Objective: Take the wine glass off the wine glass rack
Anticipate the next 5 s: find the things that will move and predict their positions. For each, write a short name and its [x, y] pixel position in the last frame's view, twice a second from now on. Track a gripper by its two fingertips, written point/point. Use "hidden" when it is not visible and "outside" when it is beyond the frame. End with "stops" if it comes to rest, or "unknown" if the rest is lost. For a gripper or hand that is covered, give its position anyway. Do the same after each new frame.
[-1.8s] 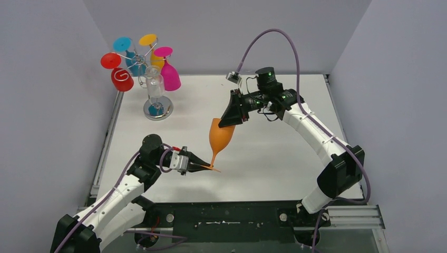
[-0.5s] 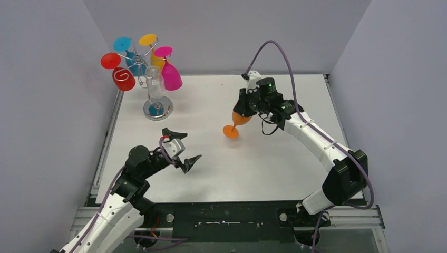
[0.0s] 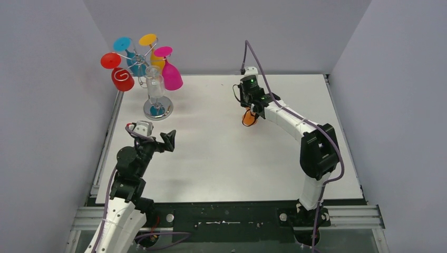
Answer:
orange wine glass: [250, 111] [251, 102] stops
robot's left gripper: [153, 125]/[175, 129] [152, 126]/[173, 129] [150, 126]/[171, 128] [144, 126]/[166, 126] [142, 127]/[164, 126] [142, 111]/[163, 108] [128, 63]/[151, 56] [128, 54]/[145, 49] [134, 53]/[144, 51] [136, 52]/[143, 51] [138, 54]/[141, 54]
robot's right gripper: [245, 99]/[246, 99] [243, 92]/[246, 92] [237, 90]/[247, 88] [236, 94]/[248, 93] [241, 103]/[256, 104] [242, 85]/[258, 87] [239, 90]/[253, 93] stops

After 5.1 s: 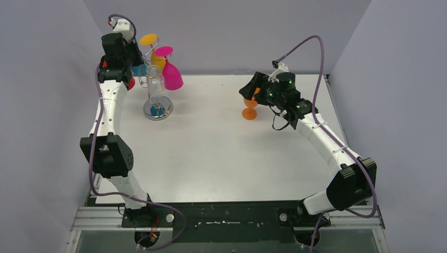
clear wine glass: [155, 83] [156, 85] [155, 87] [153, 88] [157, 88] [166, 93] [175, 98] stops
chrome wine glass rack: [149, 82] [150, 82] [154, 82] [160, 83] [168, 86] [179, 90] [184, 92] stops
pink wine glass: [169, 70] [172, 72] [177, 78] [178, 82] [182, 84] [194, 90] [205, 95] stops
red wine glass: [119, 73] [122, 70] [131, 65] [137, 62] [147, 63] [161, 67] [169, 69] stops
blue wine glass: [132, 57] [137, 56] [150, 52] [157, 52] [168, 54] [181, 59] [189, 62] stops
yellow wine glass: [154, 54] [160, 55] [172, 58] [179, 61] [188, 65] [200, 71] [209, 74] stops
robot's left gripper: [138, 54]/[141, 53] [142, 53]/[144, 53] [149, 53]/[152, 53] [153, 53]/[156, 53] [161, 54]/[163, 55] [179, 59]/[181, 60] [182, 64]/[185, 64] [180, 62]/[184, 63] [169, 51]/[179, 54] [164, 73]/[178, 79] [162, 82]/[173, 85]
robot's right gripper: [241, 91]/[254, 95] [241, 91]/[254, 95] [241, 91]/[254, 95] [241, 91]/[254, 95] [239, 92]/[253, 96] [239, 91]/[252, 95] [235, 89]/[247, 92] [224, 90]/[233, 92] [202, 102]/[211, 102] [190, 104]/[200, 103] [179, 97]/[189, 100]

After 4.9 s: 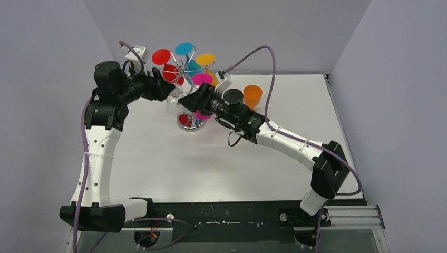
clear wine glass: [175, 100] [175, 100] [178, 98] [176, 95] [175, 93] [174, 92] [174, 91] [174, 91] [175, 91] [177, 91] [178, 94]
robot's left gripper: [162, 81]/[174, 85] [165, 84]/[171, 85] [164, 84]/[170, 85] [159, 83]/[169, 84] [160, 83]/[170, 82] [160, 82]/[170, 81] [156, 80]/[169, 79] [153, 81]/[168, 80] stops
robot's right gripper: [180, 99]/[190, 102] [176, 90]/[181, 92] [175, 89]/[176, 89] [172, 89]/[174, 90] [170, 91]/[171, 92] [166, 89]/[167, 90] [164, 87]/[166, 88] [168, 83]/[170, 84] [170, 81]/[172, 82] [176, 82]/[178, 82] [177, 85]/[179, 86]

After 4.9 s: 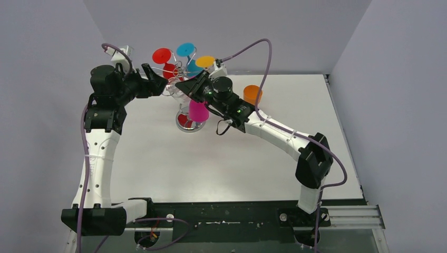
clear wine glass: [178, 93] [178, 97] [179, 107] [193, 127] [216, 139] [226, 141] [221, 143] [218, 142] [217, 143] [218, 145] [218, 147]
robot's left gripper: [150, 80]/[167, 79] [148, 80]/[165, 79] [147, 87]/[165, 87] [155, 112]/[170, 115] [192, 145]/[198, 149] [214, 149]/[218, 151] [220, 148]/[222, 150] [222, 151]/[223, 151] [221, 154]/[222, 154] [221, 158]/[222, 159] [222, 157]/[223, 159]
robot's right gripper: [176, 85]/[178, 86] [177, 89]/[179, 90] [177, 98]/[178, 99] [187, 124]/[188, 124] [227, 135]/[228, 135] [231, 141]/[232, 141] [225, 146]/[225, 145] [223, 146]/[223, 145] [220, 148]/[220, 146] [216, 150]/[216, 149] [215, 150]/[216, 149]

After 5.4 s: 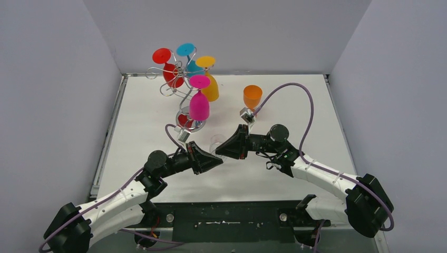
clear wine glass: [218, 147] [214, 149] [216, 152] [219, 154] [219, 156] [221, 157] [223, 160] [223, 162] [225, 159] [228, 154] [228, 149]
robot's left gripper: [222, 159]/[222, 159] [217, 160]/[217, 162] [219, 169]/[219, 170] [220, 170]/[220, 171] [218, 172]/[218, 173] [218, 174]/[218, 176] [217, 175]/[217, 177] [217, 177]/[216, 179] [216, 160]/[214, 177] [210, 149]/[213, 168] [206, 146]/[212, 165]
robot's right gripper: [215, 151]/[215, 150] [216, 156]/[217, 145] [225, 127]/[233, 119] [224, 130]/[228, 126] [219, 142]/[219, 140] [222, 151]/[220, 150] [223, 155]/[222, 154] [225, 158]/[224, 158] [228, 157]/[227, 156] [227, 153]/[227, 152] [224, 152]/[225, 150]

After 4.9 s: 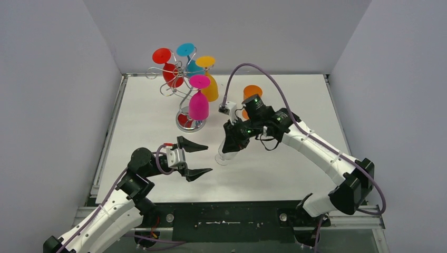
clear wine glass: [228, 149] hidden hidden hidden hidden hidden [268, 111] [269, 111] [269, 111] hidden hidden
robot's left gripper: [208, 148]/[212, 167] [177, 128]/[195, 141] [152, 132]/[173, 135] [146, 134]/[168, 135] [147, 135]/[168, 135] [148, 135]/[168, 135] [148, 135]/[169, 135] [161, 132]/[179, 134] [165, 123]/[182, 128] [156, 130]/[175, 134] [156, 130]/[175, 135]
robot's right gripper: [223, 151]/[224, 150] [250, 129]/[252, 128] [265, 121]/[267, 121] [264, 116]/[266, 116] [261, 111]/[265, 111] [262, 111]/[268, 110] [263, 106]/[271, 105] [260, 108]/[272, 108] [224, 98]/[231, 99] [208, 86]/[213, 89] [203, 82]/[206, 84]

